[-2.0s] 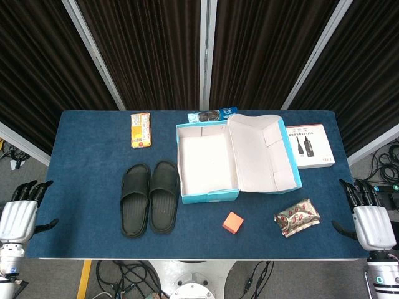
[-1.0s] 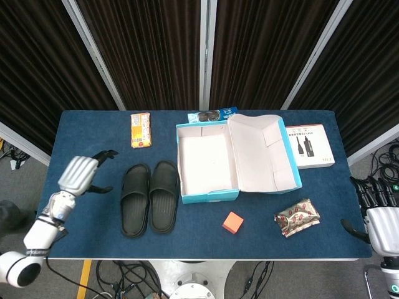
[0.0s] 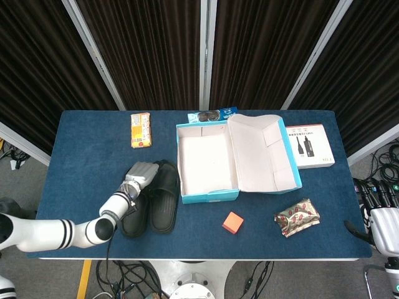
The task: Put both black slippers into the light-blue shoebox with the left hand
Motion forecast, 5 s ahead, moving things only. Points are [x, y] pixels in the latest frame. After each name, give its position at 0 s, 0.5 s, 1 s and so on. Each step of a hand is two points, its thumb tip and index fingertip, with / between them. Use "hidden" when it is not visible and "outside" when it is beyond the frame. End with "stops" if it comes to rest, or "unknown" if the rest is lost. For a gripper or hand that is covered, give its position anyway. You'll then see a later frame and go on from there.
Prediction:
black slipper: [164, 197] [164, 197] [163, 194] [160, 185] [154, 168] [151, 149] [189, 149] [216, 149] [217, 152] [218, 159] [217, 162]
left robot hand: [153, 190]/[166, 164] [154, 191]/[163, 163] [154, 189]/[159, 164] [150, 179]/[155, 154] [144, 163]/[147, 136] [138, 147]/[138, 114] [176, 146]/[176, 117] [202, 147]/[201, 120] [204, 151]/[202, 126] [205, 159]/[205, 134] [205, 164]/[206, 138]
right robot hand: [345, 221]/[353, 179] [348, 222]/[359, 179] [350, 222]/[362, 180] [349, 221]/[361, 180] [349, 221]/[360, 180] [348, 221]/[359, 179] [351, 221]/[362, 179] [357, 223]/[369, 181] [358, 223]/[371, 180] stops

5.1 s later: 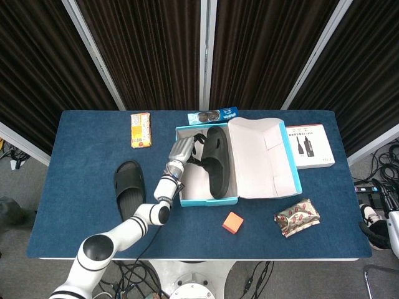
left robot hand: [204, 164]/[206, 138] [205, 166]/[209, 130] [206, 167]/[213, 126] [207, 170]/[219, 130] [209, 178]/[222, 139] [203, 179]/[210, 142] [202, 181]/[206, 145] [199, 176]/[207, 142] [177, 171]/[187, 139] [135, 183]/[144, 149] [122, 191]/[130, 164]
right robot hand: [359, 223]/[373, 179] [360, 223]/[373, 180] [359, 223]/[373, 180] [359, 223]/[372, 181] [359, 223]/[372, 181] [358, 223]/[371, 181] [358, 223]/[371, 181] [359, 223]/[372, 181] [358, 223]/[370, 181] [353, 222]/[365, 180] [351, 222]/[362, 180]

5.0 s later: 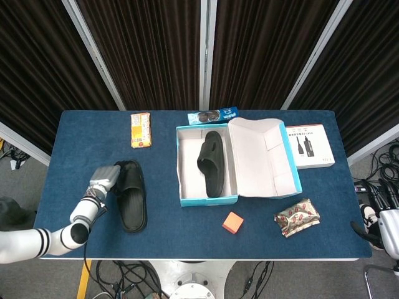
black slipper: [130, 196] [130, 195] [130, 182] [148, 159] [183, 152] [199, 154] [202, 159] [201, 161] [197, 159] [190, 157] [191, 157]
light-blue shoebox: [237, 162] [237, 162] [237, 162] [237, 162] [237, 162] [237, 162] [236, 162] [234, 161] [233, 159] [228, 156] [226, 156]
left robot hand: [122, 191]/[130, 164] [121, 190]/[125, 165] [120, 179]/[120, 152] [136, 159]/[135, 129] [170, 150]/[172, 121] [187, 152]/[188, 124] [189, 158]/[189, 131] [190, 162]/[190, 136] [189, 162]/[190, 133] [182, 162]/[180, 123] [181, 163]/[177, 123]
right robot hand: [351, 222]/[362, 180] [352, 222]/[363, 181] [353, 223]/[365, 181] [354, 224]/[366, 182] [355, 224]/[368, 182] stops

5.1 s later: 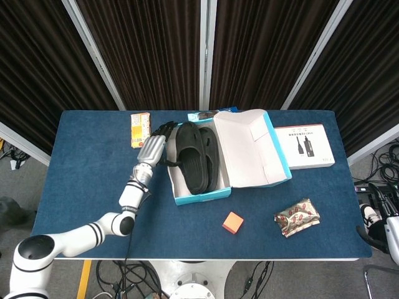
black slipper: [206, 159] [206, 159] [206, 159] [206, 159] [206, 159] [197, 157] [185, 155] [174, 154] [170, 156] stops
black slipper: [191, 157] [191, 158] [191, 158] [191, 158] [186, 158] [174, 156] [161, 154] [148, 154] stops
light-blue shoebox: [226, 156] [226, 156] [226, 156] [226, 156] [226, 156] [217, 154] [205, 153] [193, 154] [188, 156] stops
yellow snack packet: [141, 130] [141, 130] [141, 130] [141, 130] [141, 130] [141, 130] [140, 130] [136, 130] [133, 130] stops
left robot hand: [181, 164]/[177, 123] [174, 158]/[176, 128] [201, 171]/[214, 149] [204, 174]/[217, 150] [192, 171]/[203, 146] [178, 167]/[187, 141] [165, 164]/[171, 136] [151, 162]/[159, 134] [143, 165]/[150, 134] [142, 170]/[143, 138] [145, 174]/[145, 143]
right robot hand: [357, 226]/[370, 184] [355, 227]/[366, 184] [356, 227]/[368, 184] [358, 228]/[371, 185] [355, 227]/[366, 185] [353, 227]/[364, 185] stops

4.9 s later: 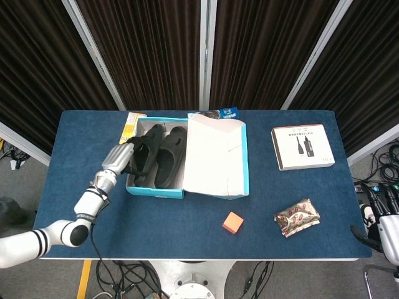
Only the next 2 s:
left robot hand: [146, 174]/[145, 143] [142, 176]/[142, 145] [138, 177]/[139, 145] [127, 174]/[124, 137] [85, 175]/[76, 140]

